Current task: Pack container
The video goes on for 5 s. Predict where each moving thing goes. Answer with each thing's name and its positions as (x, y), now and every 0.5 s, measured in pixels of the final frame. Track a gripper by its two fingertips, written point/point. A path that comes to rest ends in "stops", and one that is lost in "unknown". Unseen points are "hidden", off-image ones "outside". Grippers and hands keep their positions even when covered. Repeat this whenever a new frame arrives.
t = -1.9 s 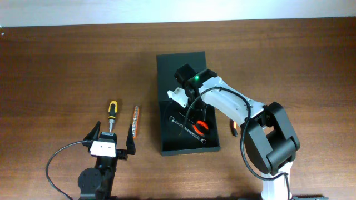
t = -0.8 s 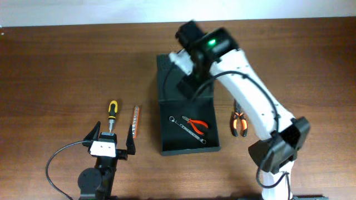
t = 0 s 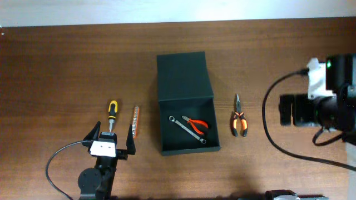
robot's right gripper: (280, 107)/(318, 105) (252, 112)/(279, 111) (242, 121)/(266, 121) (241, 117)/(265, 116) (242, 121)/(267, 120) (242, 121)/(266, 121) (243, 120)/(267, 120) (237, 121)/(261, 118) (237, 124)/(261, 121) (240, 124)/(258, 122) (248, 122)/(249, 122)

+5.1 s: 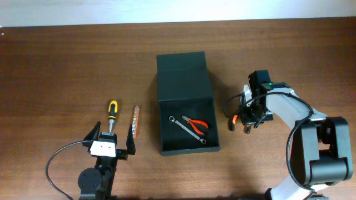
orange-black long-nose pliers: (241, 114) (245, 83) (198, 97) (188, 115) (188, 119) (187, 118) (187, 121) (187, 124) (187, 127) (186, 131) (187, 133)
robot's right gripper: (248, 122)/(249, 122) (252, 90)/(252, 90) (204, 105)/(204, 104) (204, 117)/(204, 117) (202, 121)/(202, 120) (199, 119)/(199, 119) (198, 123)/(199, 122) (200, 128)/(200, 128) (200, 130)/(201, 128) (195, 136)/(203, 120) (179, 105)/(197, 84)

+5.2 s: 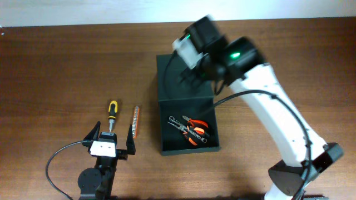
robot's left gripper: (99, 123)/(129, 125) (99, 123)/(129, 125) (99, 123)/(129, 125) (99, 123)/(130, 125) (102, 124)/(132, 126) (96, 101)/(127, 104) (107, 108)/(134, 108) (111, 110)/(138, 109) (112, 108)/(138, 107) (117, 108)/(142, 107) (119, 108)/(144, 109)
robot's right gripper: (186, 83)/(209, 63) (277, 55)/(315, 53) (303, 74)/(338, 80) (289, 85)/(320, 92) stops

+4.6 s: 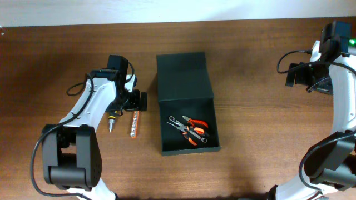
robot's left gripper: (118, 108)/(142, 107) (121, 110)/(146, 111) (125, 116)/(149, 117) (121, 121)/(145, 120) (121, 122)/(146, 121) (120, 120)/(144, 120) (120, 122)/(144, 122) (120, 117)/(144, 117) (120, 119)/(144, 118) (124, 119)/(140, 119) (128, 119)/(136, 119)

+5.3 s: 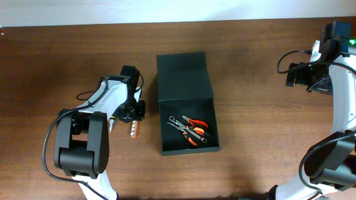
orange socket rail: (135, 122) (134, 122) (132, 106) (152, 105) (171, 103) (184, 110) (187, 123) (188, 123) (186, 118) stops
robot's left gripper: (128, 119)/(136, 119) (131, 120)/(134, 120) (129, 100)/(133, 100) (159, 86)/(163, 88) (180, 85)/(183, 88) (178, 109)/(181, 111) (187, 118)/(190, 120) (185, 117)/(194, 124) (185, 102)/(201, 115) (151, 60)/(178, 75) (81, 65)/(116, 67)

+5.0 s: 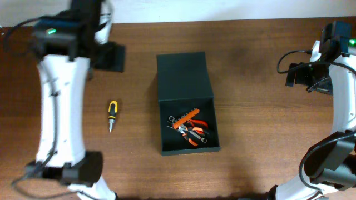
robot's left gripper: (85, 61)/(119, 64) (82, 94)/(112, 92) (96, 110)/(123, 109) (100, 115)/(125, 114) (99, 112)/(124, 111) (100, 113)/(124, 112) (94, 115)/(119, 113) stops

